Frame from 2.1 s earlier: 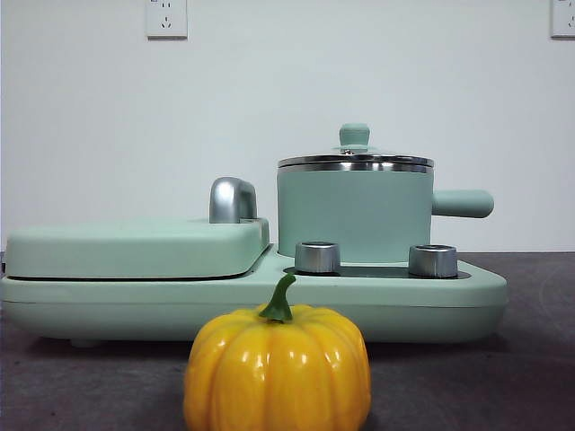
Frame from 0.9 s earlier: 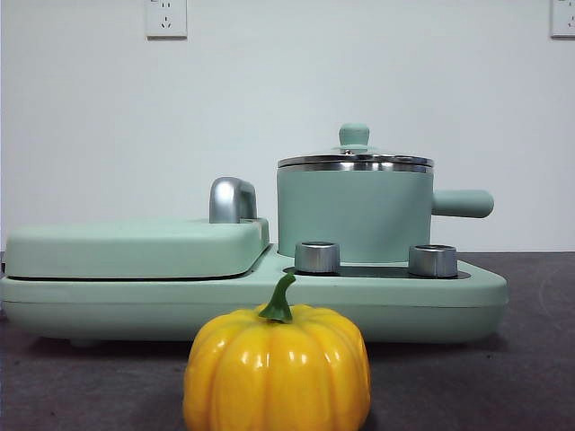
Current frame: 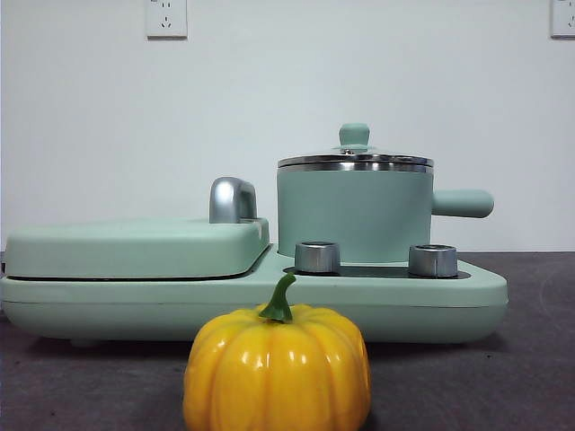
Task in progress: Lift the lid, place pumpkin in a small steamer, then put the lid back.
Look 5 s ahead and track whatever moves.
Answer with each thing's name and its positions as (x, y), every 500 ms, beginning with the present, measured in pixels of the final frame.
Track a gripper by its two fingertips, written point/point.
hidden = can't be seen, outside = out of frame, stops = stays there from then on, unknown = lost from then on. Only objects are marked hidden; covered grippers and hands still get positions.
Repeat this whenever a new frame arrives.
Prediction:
glass lid with green knob: (355, 153) (355, 153) (355, 153) (355, 153) (355, 153) (355, 153) (355, 153) (355, 153) (355, 152) (348, 133) (305, 86)
left gripper: outside outside outside (229, 42)/(253, 25) (302, 84)/(332, 72) (337, 117)/(369, 107) (347, 138)/(376, 130) (350, 143)/(373, 136) (354, 142)/(370, 136) (347, 120)/(363, 114) (303, 67)/(320, 61)
right gripper: outside outside outside outside (527, 6)/(548, 6) (520, 16)/(543, 18) (519, 21)/(542, 22) (519, 21)/(542, 22) (519, 21)/(542, 22) (519, 21)/(542, 22) (514, 17)/(535, 21)

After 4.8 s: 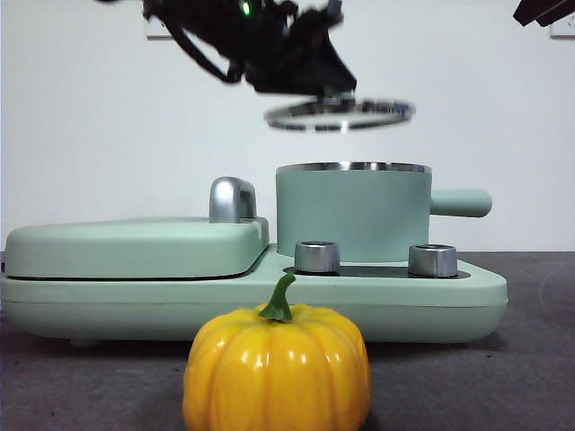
glass lid with green knob: (339, 110) (263, 58) (194, 23) (164, 5) (153, 3) (143, 3) (137, 3) stops
orange pumpkin: (277, 373) (277, 373) (277, 373) (277, 373) (277, 373) (277, 373) (277, 373) (275, 375) (304, 327) (347, 164) (362, 74)
left gripper: (337, 92)/(354, 85) (261, 36)/(279, 30) outside outside outside outside outside outside outside outside outside
right gripper: (519, 21)/(542, 22) (507, 12)/(528, 19) (445, 15)/(460, 34) (338, 95)/(350, 118) (277, 212)/(291, 218) (273, 308)/(293, 291) (265, 363)/(292, 335) (262, 382)/(295, 348) (292, 312)/(334, 285) (325, 132)/(377, 125) (334, 46)/(394, 49)

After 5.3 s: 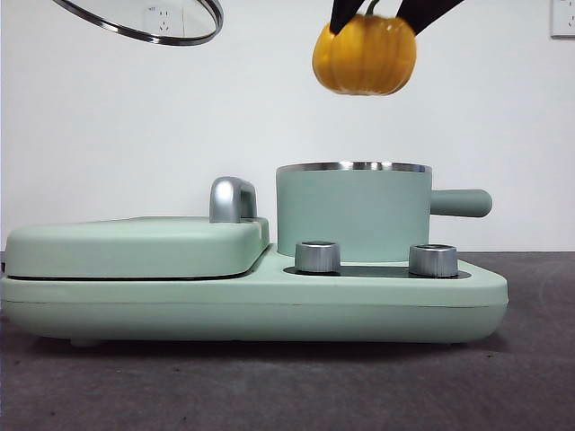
glass lid with green knob: (137, 3) (137, 3) (138, 3) (137, 4) (133, 7) (132, 8) (132, 8) (151, 9) (215, 30) (304, 77) (348, 115)
orange pumpkin: (364, 54) (353, 107) (358, 149) hidden hidden hidden hidden hidden hidden hidden hidden
left gripper: outside outside outside outside outside outside outside outside outside (303, 58)/(323, 51) (347, 99)/(364, 93)
right gripper: (335, 30)/(399, 34) (326, 92)/(383, 93) (331, 162)/(382, 158) (331, 204)/(380, 201) (328, 205)/(376, 202) (323, 190)/(372, 189) (350, 91)/(399, 99) (420, 48)/(475, 63) outside outside outside

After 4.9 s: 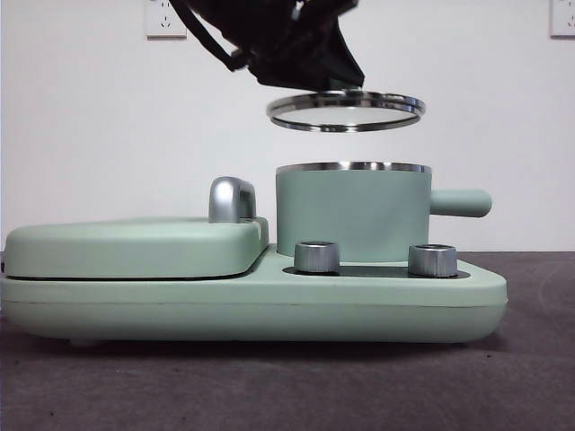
glass lid with green knob: (346, 106) (353, 138) (353, 146) (354, 148) (355, 148) (356, 147) (357, 145) (352, 146) (352, 142) stops
left gripper: (344, 90)/(362, 83) (353, 123)/(370, 117) (353, 137)/(369, 130) (355, 141)/(371, 134) (356, 142)/(372, 136) (357, 141)/(373, 135) (358, 139)/(375, 134) (353, 138)/(369, 132) (352, 130)/(369, 124) stops

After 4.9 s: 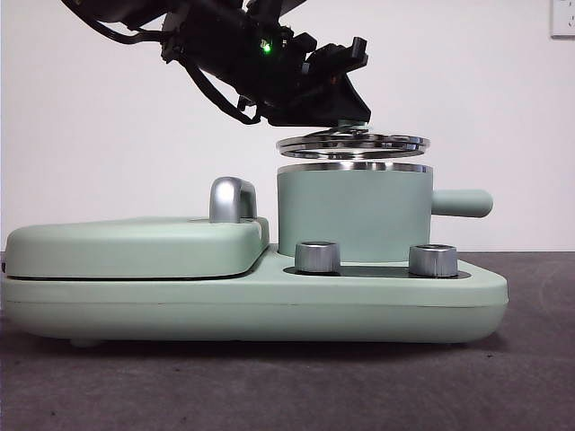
glass lid with green knob: (353, 136) (357, 148) (356, 153) stops
left gripper: (353, 124)/(369, 117) (356, 138)/(373, 132) (355, 142)/(371, 136) (354, 142)/(371, 136) (348, 138)/(370, 132) (321, 114)/(358, 104) (249, 58)/(287, 35) (150, 45)/(186, 16) (84, 30)/(103, 14) (46, 22)/(55, 13) (46, 22)/(55, 13)

